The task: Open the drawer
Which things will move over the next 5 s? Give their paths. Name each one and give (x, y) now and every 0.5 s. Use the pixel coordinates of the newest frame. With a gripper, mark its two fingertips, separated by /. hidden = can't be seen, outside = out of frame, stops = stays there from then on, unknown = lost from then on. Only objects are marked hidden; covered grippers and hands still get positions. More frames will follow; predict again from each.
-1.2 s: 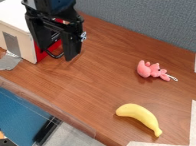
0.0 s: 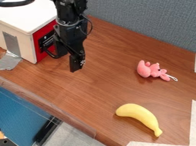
wooden drawer with red front: (33, 33) (33, 33) (33, 33) (33, 33) (33, 33) (34, 33) (36, 33) (40, 34) (44, 36) (50, 38) (57, 39)
black robot gripper: (62, 56)/(74, 71) (68, 49)/(80, 62) (69, 47)/(82, 59) (68, 49)/(78, 58) (67, 51)/(75, 58) (66, 54)/(71, 57) (69, 54)/(74, 57) (74, 55)/(79, 57) (78, 56)/(84, 59) (85, 58)/(90, 61) (93, 60)/(98, 62)

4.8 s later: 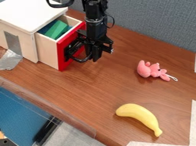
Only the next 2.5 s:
wooden drawer with red front: (55, 39) (61, 40) (64, 42) (65, 44) (66, 46) (67, 46)
black robot gripper: (90, 59)/(95, 61) (98, 60)/(103, 62) (101, 63)/(106, 65) (102, 67)/(107, 68) (103, 70)/(108, 72) (104, 69)/(111, 71)

